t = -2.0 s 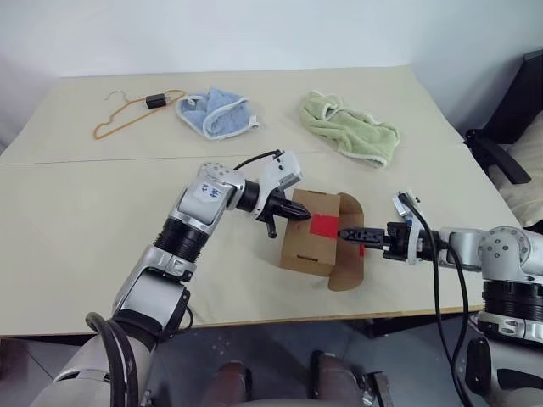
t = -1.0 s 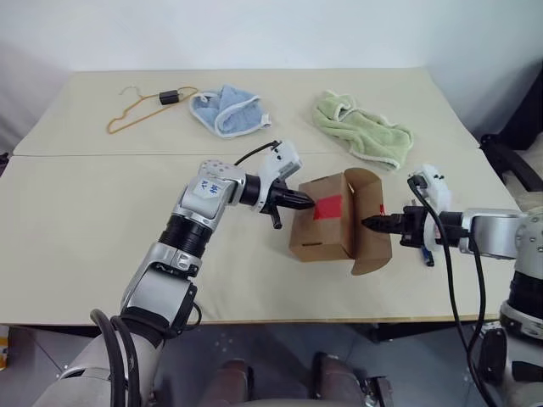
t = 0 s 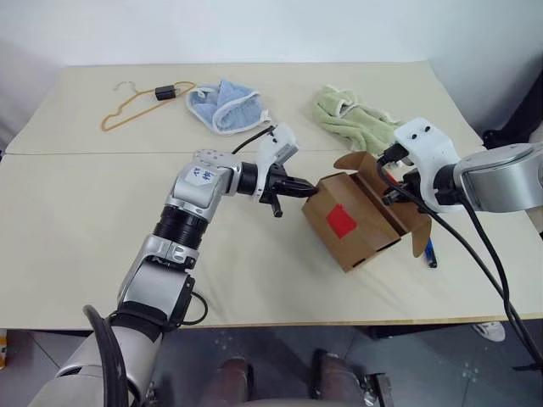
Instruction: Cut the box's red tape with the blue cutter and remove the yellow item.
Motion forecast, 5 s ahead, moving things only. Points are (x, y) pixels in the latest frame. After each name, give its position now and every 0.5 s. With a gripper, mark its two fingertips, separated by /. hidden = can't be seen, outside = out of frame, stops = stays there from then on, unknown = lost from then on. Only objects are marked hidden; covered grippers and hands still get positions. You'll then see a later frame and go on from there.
cardboard box with red tape: (365, 212) (360, 213) (357, 217) (356, 225) (355, 233) (356, 235) (353, 235) (351, 232) (352, 233) (356, 233) (363, 242)
yellow and white plush toy: hidden hidden hidden hidden (359, 246) (344, 249) (346, 250) (348, 248) (344, 248) (322, 248) hidden
left gripper: (317, 192)/(318, 189) (341, 194)/(341, 191) (333, 211)/(333, 208) (311, 226)/(311, 223) (288, 240)/(289, 237) (292, 184)/(292, 181) (325, 204)/(325, 200) (302, 225)/(303, 222) (296, 229)/(297, 225) (293, 234)/(293, 232) (284, 254)/(285, 251)
right gripper: (383, 200)/(386, 197) (374, 199)/(378, 196) (373, 204)/(377, 202) (378, 216)/(380, 213) (382, 227)/(384, 224) (363, 226)/(367, 224) (364, 230)/(368, 227) (366, 239)/(369, 236) (368, 238)/(371, 235) (359, 240)/(362, 238) (354, 250)/(357, 248)

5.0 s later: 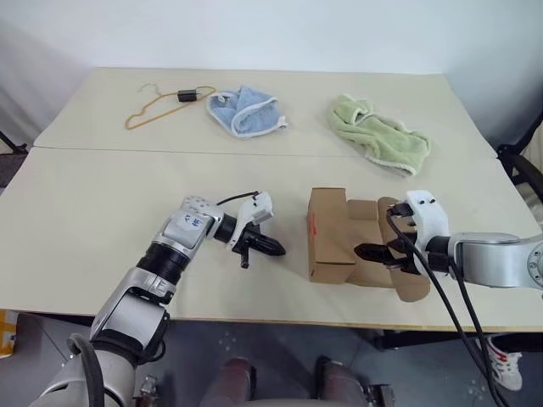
cardboard box with red tape: (363, 242) (360, 241) (356, 238) (352, 237) (350, 231) (342, 220) (335, 218) (332, 212) (334, 221) (337, 231) (342, 231)
yellow and white plush toy: hidden hidden hidden hidden hidden hidden hidden (316, 239) (307, 240) (297, 241) (306, 241)
left gripper: (284, 254)/(285, 251) (308, 234)/(309, 231) (341, 224)/(342, 221) (322, 223)/(322, 220) (315, 223)/(316, 219) (308, 222)/(309, 219) (306, 223)/(307, 220) (300, 225)/(301, 221) (290, 232)/(290, 229) (279, 239)/(279, 236) (282, 239)/(282, 237)
right gripper: (354, 250)/(357, 248) (371, 248)/(385, 244) (393, 247)/(423, 241) (372, 251)/(407, 244) (379, 240)/(401, 238) (370, 217)/(388, 217) (358, 209)/(371, 213) (356, 198)/(372, 203) (363, 223)/(373, 224) (371, 247)/(375, 245) (370, 247)/(374, 245)

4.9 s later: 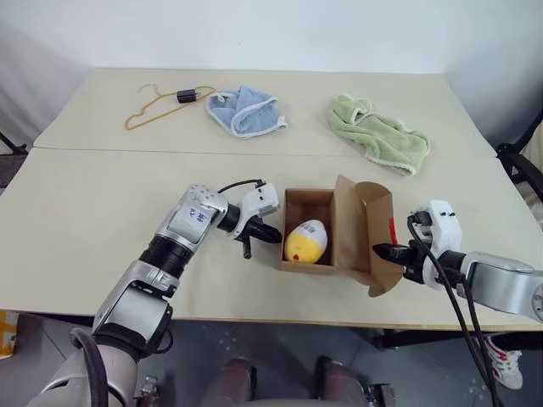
cardboard box with red tape: (341, 232) (347, 228) (352, 219) (356, 226) (359, 226) (355, 224) (348, 222) (334, 212) (320, 207) (328, 204) (330, 200)
yellow and white plush toy: (305, 242) (311, 238) (309, 234) (328, 232) (329, 232) (321, 232) (311, 231) (300, 220) (291, 212) (295, 219) (290, 221)
left gripper: (283, 240)/(283, 237) (281, 236)/(282, 233) (268, 228)/(269, 226) (292, 183)/(293, 176) (382, 209)/(390, 183) (346, 231)/(357, 209) (315, 247)/(327, 227) (307, 237)/(316, 218) (306, 226)/(312, 208) (328, 211)/(330, 199) (309, 229)/(312, 209)
right gripper: (372, 248)/(376, 246) (363, 244)/(368, 242) (397, 224)/(433, 204) (416, 203)/(453, 171) (417, 223)/(454, 192) (427, 230)/(467, 201) (435, 237)/(478, 207) (437, 246)/(479, 214) (440, 251)/(482, 218) stops

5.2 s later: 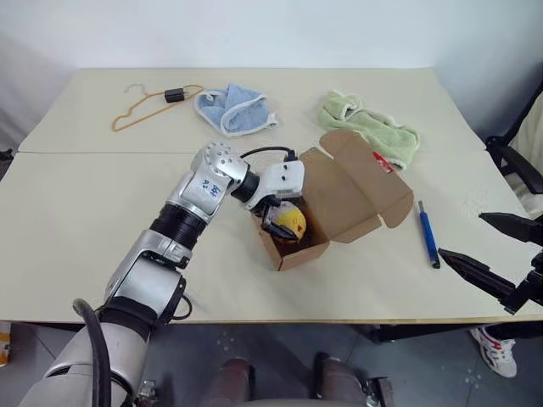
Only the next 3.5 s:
cardboard box with red tape: (331, 198) (323, 216) (324, 227) (332, 241) (329, 240) stops
yellow and white plush toy: (287, 221) (274, 222) (281, 212) (302, 165) (231, 177) (160, 188) (151, 201) (190, 151)
left gripper: (298, 239)/(301, 215) (274, 240)/(285, 217) (288, 222)/(292, 203) (315, 173)/(307, 158) (242, 184)/(237, 170) (169, 196)/(167, 182) (161, 193)/(139, 182) (199, 191)/(175, 167)
right gripper: (438, 249)/(478, 215) (438, 251)/(478, 217) (439, 247)/(479, 212) (446, 237)/(487, 198) (432, 223)/(459, 182) (417, 209)/(432, 165) (417, 200)/(433, 159) (423, 210)/(442, 170)

